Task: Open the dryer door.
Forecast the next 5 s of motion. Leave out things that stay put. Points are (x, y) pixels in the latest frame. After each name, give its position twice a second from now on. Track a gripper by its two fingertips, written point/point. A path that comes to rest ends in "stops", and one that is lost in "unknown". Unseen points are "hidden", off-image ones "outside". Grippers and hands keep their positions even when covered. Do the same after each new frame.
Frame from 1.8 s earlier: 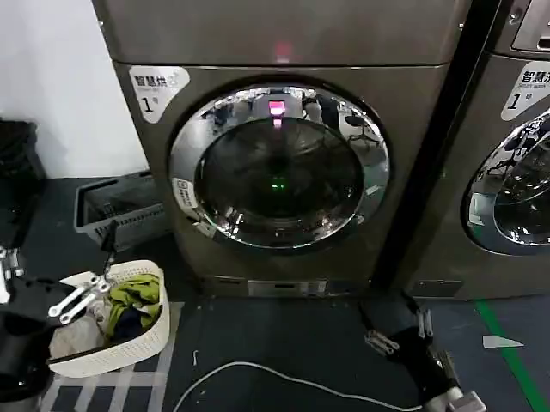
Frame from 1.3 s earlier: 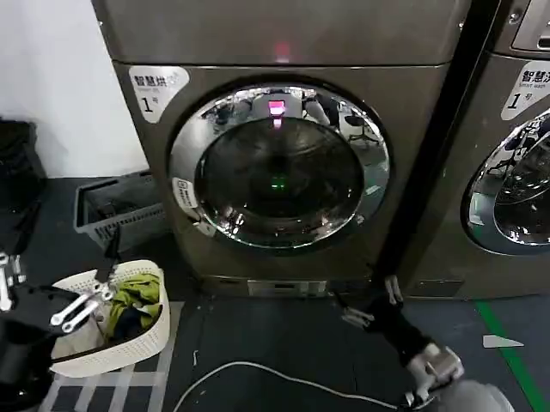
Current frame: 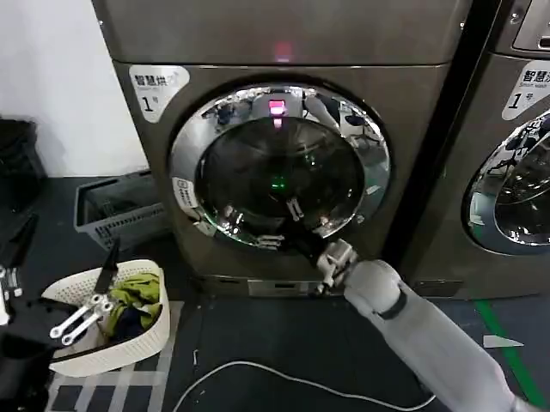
round dryer door: (279, 167) (279, 167) (279, 167) (279, 167) (277, 171) (274, 177) (273, 195) (279, 217) (293, 234) (295, 238) (298, 240)
left gripper: (36, 214)/(119, 238) (39, 214)/(121, 238) (39, 215)/(122, 240) (37, 215)/(120, 240) (32, 216)/(116, 238) (27, 216)/(109, 234) (30, 219)/(101, 236) (93, 209)/(149, 226) (127, 184)/(172, 208) (183, 181)/(221, 210) (226, 187)/(264, 224)
right gripper: (237, 223)/(272, 192) (218, 211)/(253, 181) (193, 201)/(226, 172) (176, 196)/(205, 171) (169, 211)/(190, 182) (165, 235)/(176, 199) (177, 278)/(187, 227) (201, 323)/(204, 260) (239, 351)/(239, 284) (320, 302)/(337, 249) (425, 262)/(465, 227)

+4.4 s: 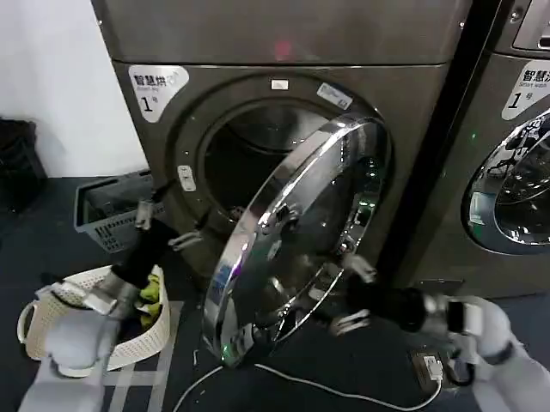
round dryer door: (295, 238) (298, 239) (299, 240) (323, 249) (433, 277) (496, 247) (494, 224) (495, 217) stops
left gripper: (174, 179)/(212, 207) (218, 188)/(257, 225) (255, 185)/(292, 221) (297, 190)/(329, 227) (356, 199)/(383, 243) (402, 206)/(425, 253) (424, 213)/(446, 256) (407, 229)/(425, 275) (343, 244)/(353, 289) (260, 265)/(249, 297) (180, 270)/(162, 297)
right gripper: (293, 312)/(305, 254) (425, 262)/(465, 227) outside outside outside outside outside outside outside outside outside

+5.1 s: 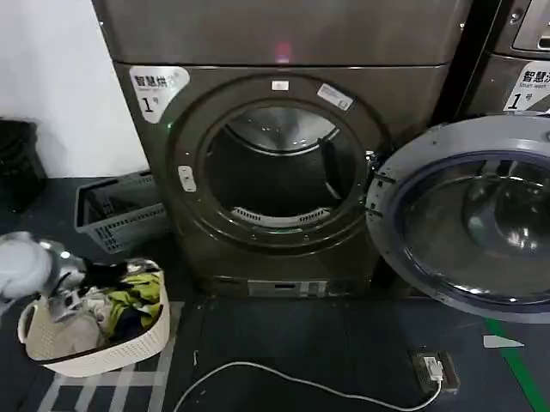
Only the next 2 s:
left gripper: (165, 270)/(146, 297) (137, 284)/(117, 304) (130, 285)/(108, 305) (122, 287)/(100, 306) (116, 288)/(93, 307)

